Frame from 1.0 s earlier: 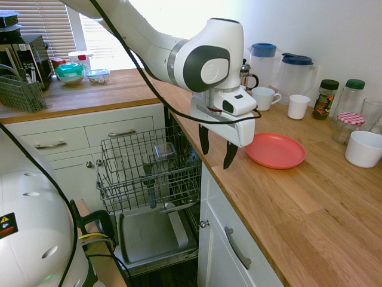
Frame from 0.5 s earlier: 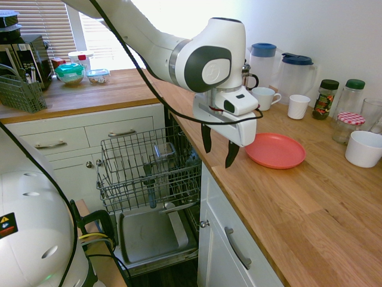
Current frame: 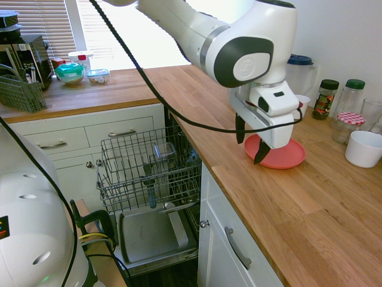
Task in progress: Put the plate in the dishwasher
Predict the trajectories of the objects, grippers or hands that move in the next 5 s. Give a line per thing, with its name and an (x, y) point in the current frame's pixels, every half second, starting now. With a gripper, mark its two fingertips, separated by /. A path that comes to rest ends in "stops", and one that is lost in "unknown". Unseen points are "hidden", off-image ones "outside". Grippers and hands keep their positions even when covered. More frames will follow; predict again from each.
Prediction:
red plate: (275, 151) (275, 151) (275, 151) (275, 151) (275, 151) (274, 150) (274, 148) (278, 141) (256, 100) (233, 90) (209, 84)
gripper: (259, 161)/(244, 142) (281, 163)/(269, 142) (288, 168)/(279, 147) (289, 173)/(280, 151) (291, 173)/(282, 151) (287, 170)/(282, 159) (287, 167)/(285, 163) (296, 144)/(295, 144) (275, 89)/(275, 89) (236, 66)/(236, 66) (217, 67)/(217, 67)

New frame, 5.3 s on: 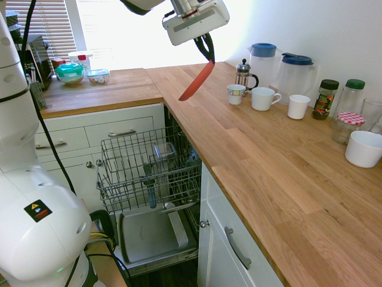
red plate: (197, 81) (177, 94) (158, 107) (148, 117) (139, 126) (136, 133) (137, 140) (138, 148) (139, 153) stops
gripper: (213, 61)/(213, 61) (185, 67)/(185, 67) (164, 85)/(164, 85) (157, 92)/(157, 92) (141, 104)/(141, 104) (132, 112)/(132, 112) (133, 120)/(133, 120) (134, 128)/(134, 128) (137, 132)/(137, 132) (138, 132)/(137, 135) (137, 126)/(134, 135)

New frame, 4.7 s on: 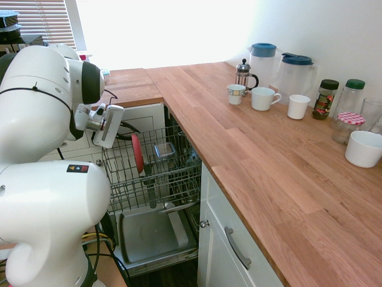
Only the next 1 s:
red plate: (138, 154) (137, 155) (128, 159)
gripper: (137, 132)/(136, 135) (138, 122)/(133, 133) (140, 109)/(130, 121)

